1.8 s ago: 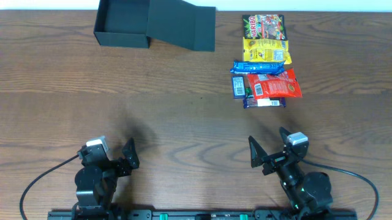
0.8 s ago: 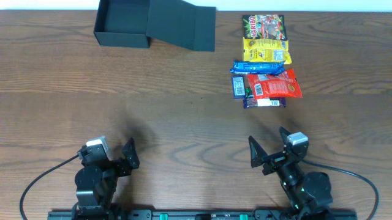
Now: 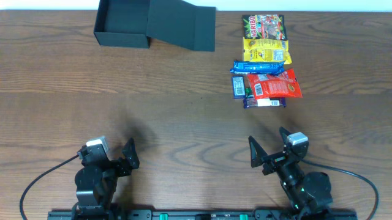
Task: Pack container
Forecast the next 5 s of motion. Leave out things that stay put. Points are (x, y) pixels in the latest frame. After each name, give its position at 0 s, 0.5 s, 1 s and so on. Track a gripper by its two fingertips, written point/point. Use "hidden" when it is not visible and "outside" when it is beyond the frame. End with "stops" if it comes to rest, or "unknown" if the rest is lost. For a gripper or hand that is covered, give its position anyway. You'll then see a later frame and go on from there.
dark green box with hinged lid: (153, 24) (153, 24) (153, 24) (153, 24) (153, 24) (152, 25) (153, 34) (155, 47) (156, 54) stops
robot's left gripper: (104, 147)/(132, 143) (105, 147)/(133, 143) (112, 136)/(139, 135) (99, 104)/(130, 102) (95, 24)/(127, 26) (108, 12)/(134, 16) (110, 40)/(134, 42) (120, 61)/(146, 64) (123, 50)/(150, 56) outside/(134, 6) (78, 18)/(109, 22)

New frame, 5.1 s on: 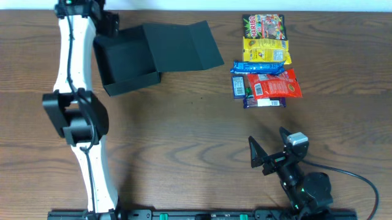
dark green box with hinged lid: (156, 54) (156, 55) (156, 55) (157, 56) (158, 64) (162, 79) (173, 72) (181, 66) (186, 64) (189, 65) (189, 65)
robot's left gripper: (83, 24)/(113, 29) (82, 52)/(110, 49) (90, 58)/(99, 56) (100, 68)/(100, 68) (99, 77)/(99, 77) (103, 96)/(104, 96) (123, 102)/(124, 101) (158, 106)/(158, 105) (177, 109)/(177, 109) (186, 121)/(190, 100) (186, 114)/(203, 90)

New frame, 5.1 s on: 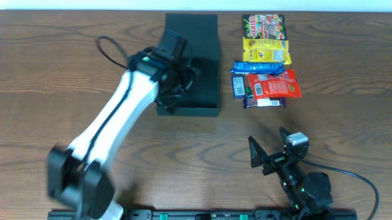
red snack bag: (274, 85) (274, 85) (274, 85) (274, 85) (274, 85) (274, 85) (274, 85) (274, 86) (275, 92) (275, 96) (275, 96)
purple chocolate bar: (265, 103) (265, 103) (265, 103) (265, 103) (265, 103) (265, 103) (265, 103) (265, 103) (264, 109) (264, 114) (264, 114)
green snack bar: (265, 92) (265, 92) (265, 92) (265, 92) (265, 92) (265, 92) (265, 92) (265, 92) (266, 99) (266, 103) (266, 103)
robot's left gripper: (183, 107)/(201, 83) (144, 77)/(178, 72) (142, 74)/(177, 75) (142, 70)/(177, 72) (124, 48)/(160, 46) (119, 51)/(151, 47) (115, 50)/(147, 46) (115, 50)/(147, 47) (115, 50)/(148, 47) (115, 49)/(148, 46) (116, 46)/(148, 43)
robot's right gripper: (251, 138)/(279, 129) (251, 138)/(279, 129) (251, 136)/(270, 134) (261, 126)/(269, 128) (273, 64)/(295, 77) (266, 51)/(289, 68) (262, 74)/(290, 80) (260, 81)/(283, 84) (268, 85)/(270, 85) (263, 62)/(293, 68) (283, 96)/(308, 112)

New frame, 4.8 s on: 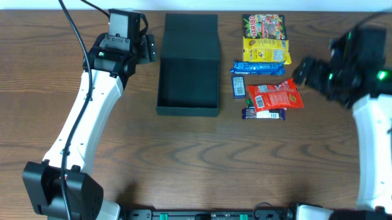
red snack bag: (275, 96) (274, 96) (274, 95) (274, 95) (273, 93) (262, 63) (226, 55) (182, 74) (182, 81) stops
robot's left gripper: (115, 47)/(148, 44) (116, 46)/(148, 43) (116, 46)/(148, 43) (115, 46)/(148, 44) (115, 46)/(148, 44) (115, 46)/(148, 44) (95, 46)/(128, 40) (70, 48)/(102, 39) stops
robot's right gripper: (294, 69)/(325, 82) (286, 109)/(302, 130) (284, 103)/(295, 120) (286, 99)/(295, 113) (291, 97)/(292, 99) (295, 64)/(295, 64) (229, 41)/(229, 41) (185, 70)/(185, 70) (183, 75)/(183, 75) (183, 78)/(184, 79) (179, 61)/(188, 66)

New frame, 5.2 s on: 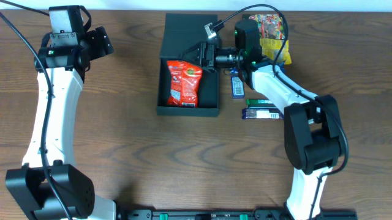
robot's left gripper: (71, 49)/(102, 39) (76, 51)/(107, 41) (125, 71)/(126, 70) (146, 78)/(146, 77) (149, 78)/(149, 78) (153, 80)/(154, 80) stops
robot's right gripper: (179, 56)/(188, 61) (189, 62)/(209, 69) (191, 72)/(197, 71) (203, 85)/(203, 85) (204, 93)/(204, 93) (199, 92)/(199, 92) (189, 93)/(189, 93) (193, 59)/(193, 59) (271, 14)/(287, 16) (259, 27)/(286, 30) (257, 42)/(282, 45)

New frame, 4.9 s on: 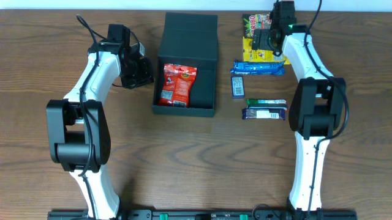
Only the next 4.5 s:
yellow snack bag: (266, 51) (266, 52) (266, 53) (266, 54) (266, 54) (262, 53) (263, 49) (255, 29) (217, 53) (190, 82)
robot's left gripper: (153, 81)/(154, 80) (153, 80)/(154, 80) (153, 80)/(154, 80) (153, 80)/(154, 80) (153, 78)/(153, 78) (153, 78)/(153, 78) (153, 78)/(153, 78) (153, 78)/(153, 77) (144, 77)/(145, 77) (125, 67)/(125, 66)
robot's right gripper: (257, 42)/(282, 44) (262, 46)/(277, 47) (267, 48)/(273, 48) (266, 33)/(292, 36) (281, 50)/(299, 61) (276, 55)/(284, 60) (277, 56)/(277, 56) (278, 21)/(278, 21) (230, 43)/(230, 43) (201, 73)/(201, 73)

